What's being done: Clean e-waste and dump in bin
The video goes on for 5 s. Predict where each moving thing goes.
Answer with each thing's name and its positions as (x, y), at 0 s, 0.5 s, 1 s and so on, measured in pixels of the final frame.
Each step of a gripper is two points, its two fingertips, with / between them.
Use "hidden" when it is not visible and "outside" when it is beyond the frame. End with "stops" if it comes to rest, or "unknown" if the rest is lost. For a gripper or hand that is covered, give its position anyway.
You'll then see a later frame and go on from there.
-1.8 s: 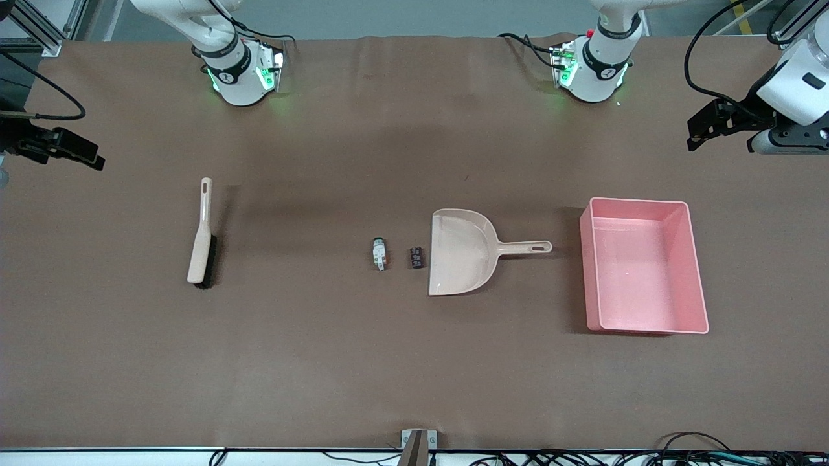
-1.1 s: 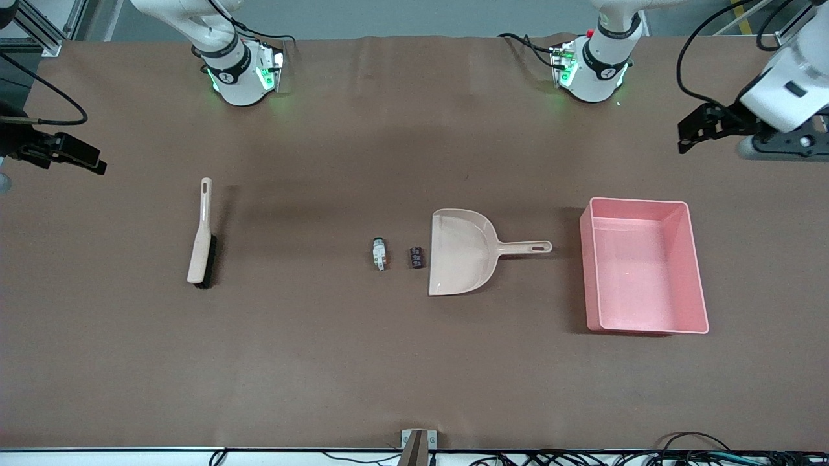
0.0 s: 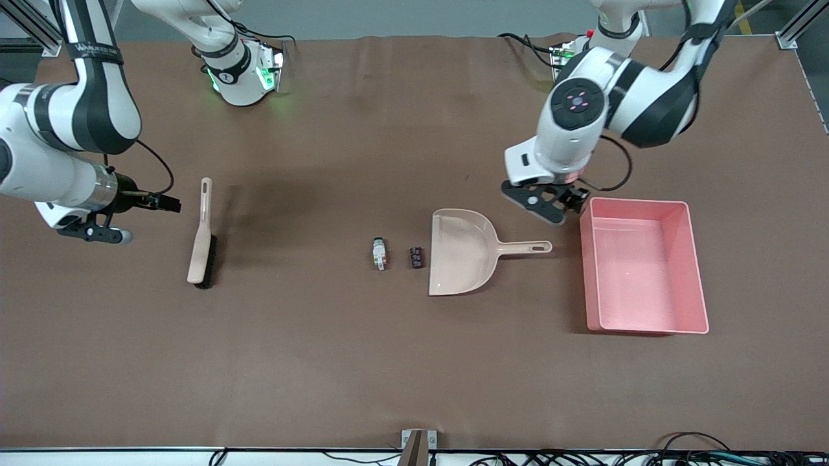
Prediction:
beige hand brush: (203, 241) (203, 241) (203, 241) (203, 241) (203, 241) (203, 241) (203, 241) (204, 242) (214, 253) (271, 255) (312, 250)
beige dustpan: (471, 251) (471, 251) (471, 251) (471, 251) (471, 251) (471, 251) (470, 250) (468, 250) (465, 251) (457, 250) (453, 249)
robot's left gripper: (527, 190)/(561, 210) (508, 208)/(525, 234) (510, 229)/(516, 255) (510, 239)/(513, 265) (507, 239)/(508, 264) (506, 241)/(508, 263) (506, 245)/(506, 259) (500, 241)/(501, 253) (500, 245)/(501, 256) (490, 244)/(490, 255) (484, 244)/(484, 255)
robot's right gripper: (141, 202)/(178, 208) (168, 210)/(202, 214) (180, 210)/(212, 210) (186, 207)/(215, 206) (192, 207)/(215, 207) (195, 208)/(214, 207) (199, 207)/(211, 207) (202, 208)/(211, 208) (204, 224)/(214, 223) (273, 218)/(282, 218) (336, 221)/(346, 222)

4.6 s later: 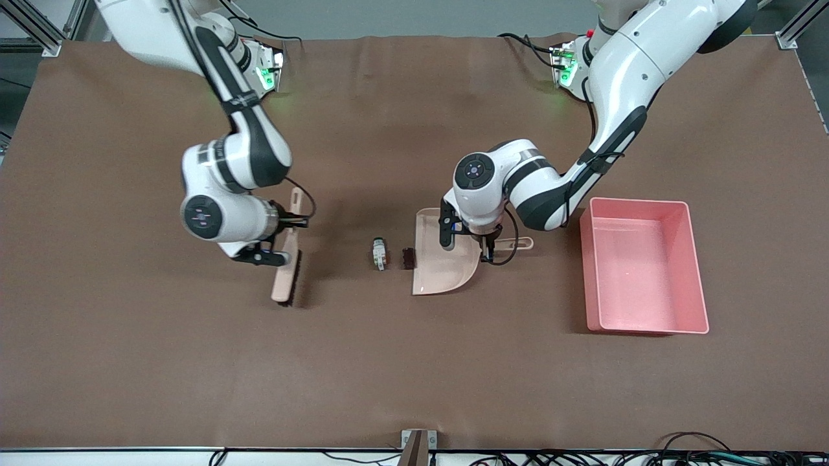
beige hand brush: (290, 254) (319, 248) (348, 243) (364, 240) (367, 239) (377, 239) (391, 238) (404, 235) stops
white and green electronic part: (380, 252) (380, 252) (380, 252) (380, 252) (381, 253) (389, 254) (402, 255) (416, 252) stops
small black capacitor: (408, 258) (406, 258) (405, 258) (404, 258) (403, 259) (408, 259) (418, 259) (440, 261) (456, 261) (443, 258) (444, 258)
robot's right gripper: (292, 219)/(302, 220) (344, 220)/(353, 221) (363, 207)/(372, 207) (361, 207)/(371, 207) (366, 206)/(375, 206) (376, 203)/(386, 204) (389, 204)/(398, 204) (407, 201)/(417, 201) (412, 199)/(422, 200) (394, 201)/(404, 202) (392, 208)/(401, 208)

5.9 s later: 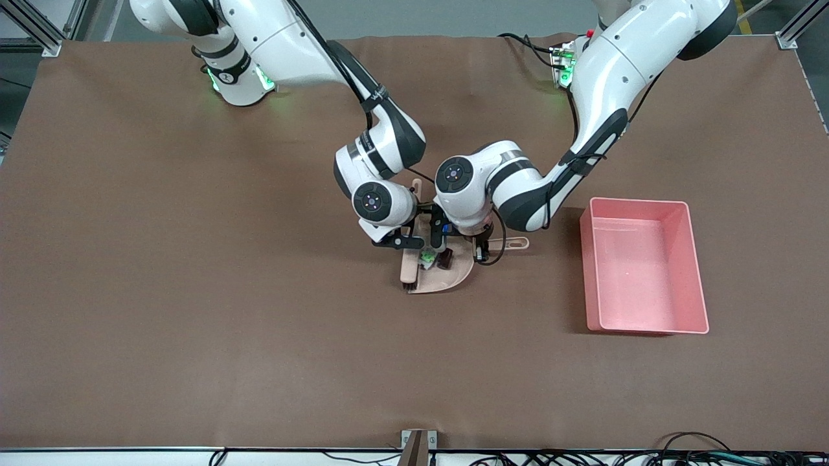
beige hand brush: (413, 241) (389, 250) (365, 259) (331, 269) (247, 265) (197, 243) (185, 226) stops
beige dustpan: (449, 249) (450, 254) (450, 259) (452, 267) (500, 292) (575, 298) (655, 287) (696, 278) (703, 275) (697, 279) (640, 284)
white and green electronic part: (429, 256) (430, 261) (431, 265) (434, 272) (484, 294) (560, 299) (639, 289) (677, 278) (632, 268) (602, 263) (602, 263)
small black capacitor: (446, 259) (447, 264) (449, 270) (451, 278) (515, 303) (593, 308) (670, 300) (696, 287) (656, 280) (626, 276) (620, 277)
robot's left gripper: (485, 243)/(485, 255) (485, 243)/(485, 255) (486, 244)/(486, 255) (488, 259)/(490, 270) (534, 277)/(539, 290) (619, 279)/(626, 293) (703, 274)/(709, 289) (752, 266)/(756, 280) (749, 260)/(754, 273) (758, 262)/(762, 276) (692, 267)/(698, 282)
robot's right gripper: (412, 207)/(421, 207) (420, 202)/(430, 202) (387, 215)/(396, 216) (334, 233)/(344, 234) (246, 232)/(256, 233) (195, 207)/(204, 208) (188, 191)/(197, 192) (188, 189)/(198, 190) (150, 194)/(181, 198) (97, 195)/(134, 197) (63, 180)/(109, 181)

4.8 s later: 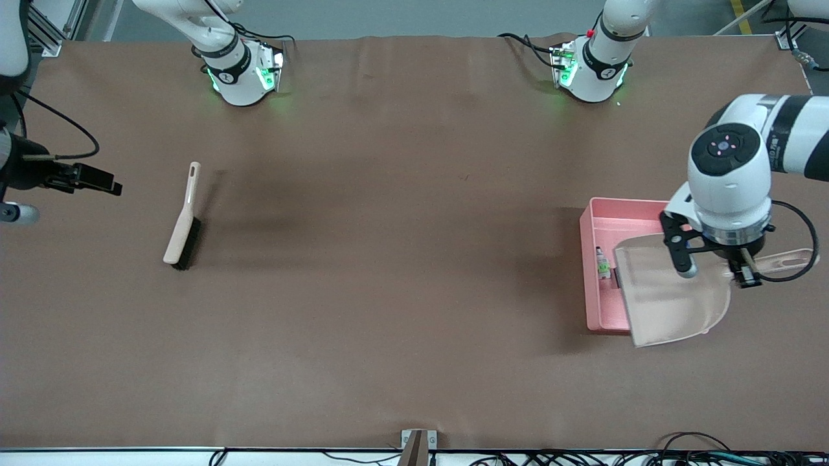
beige dustpan: (681, 286) (559, 280) (511, 268) (464, 257) stops
robot's left gripper: (736, 268)/(742, 283) (603, 266)/(608, 279) (517, 257)/(519, 270) (494, 250)/(494, 261) (491, 247)/(492, 259) (492, 245)/(493, 260) (492, 239)/(496, 272) (511, 247)/(531, 281) (519, 243)/(556, 266) (595, 236)/(647, 246) (670, 195)/(727, 196)
robot's right gripper: (76, 189)/(119, 190) (40, 175)/(90, 176) (5, 174)/(62, 176) (10, 178)/(66, 180) (13, 179)/(69, 180) (26, 178)/(82, 178) (26, 178)/(82, 178) (27, 176)/(83, 176) (14, 175)/(69, 178) stops

